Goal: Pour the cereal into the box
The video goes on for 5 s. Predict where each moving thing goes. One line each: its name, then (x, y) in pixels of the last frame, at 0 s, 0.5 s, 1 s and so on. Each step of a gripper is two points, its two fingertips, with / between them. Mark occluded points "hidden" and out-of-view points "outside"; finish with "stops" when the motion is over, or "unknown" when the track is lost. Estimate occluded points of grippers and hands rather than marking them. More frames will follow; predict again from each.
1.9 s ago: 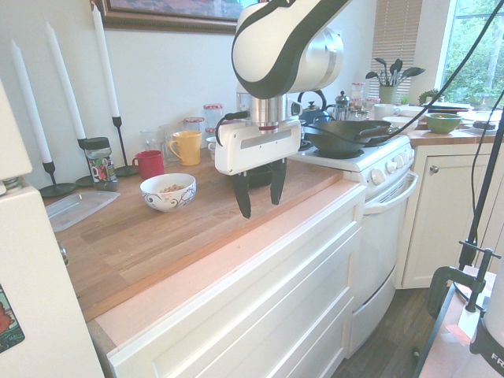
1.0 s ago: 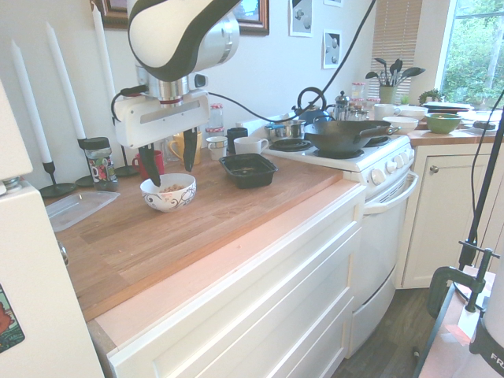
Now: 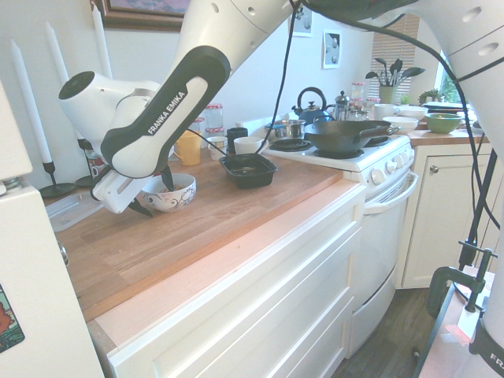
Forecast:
white patterned bowl: (169, 192) (170, 192) (171, 191) (180, 189) (189, 180) (194, 144) (206, 137) (226, 134) (229, 142) stops
cereal: (171, 191) (172, 190) (174, 190) (182, 188) (191, 179) (195, 147) (206, 141) (226, 139) (229, 148) (231, 155) (236, 163)
gripper: (172, 186)/(153, 210) (175, 185)/(156, 209) (172, 193)/(161, 207) (175, 198)/(173, 200) (173, 192)/(171, 193) (175, 148)/(174, 149) (187, 136)/(185, 137) (208, 131)/(207, 130) (217, 141)/(215, 140) (216, 138)/(215, 137) (220, 133)/(219, 131)

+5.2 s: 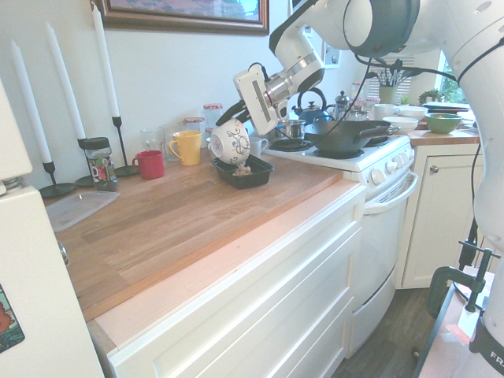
white patterned bowl: (231, 143) (232, 146) (234, 139) (236, 132) (230, 134) (204, 119) (177, 137) (174, 152) (172, 166) (170, 177) (167, 188)
gripper: (221, 128)/(220, 127) (224, 130)/(224, 128) (228, 125)/(228, 123) (233, 115)/(233, 113) (229, 119)/(229, 117) (199, 106)/(198, 105) (154, 134)/(152, 134) (156, 159)/(154, 160) (155, 175)/(154, 177) (154, 189)/(153, 190) (151, 198)/(150, 200)

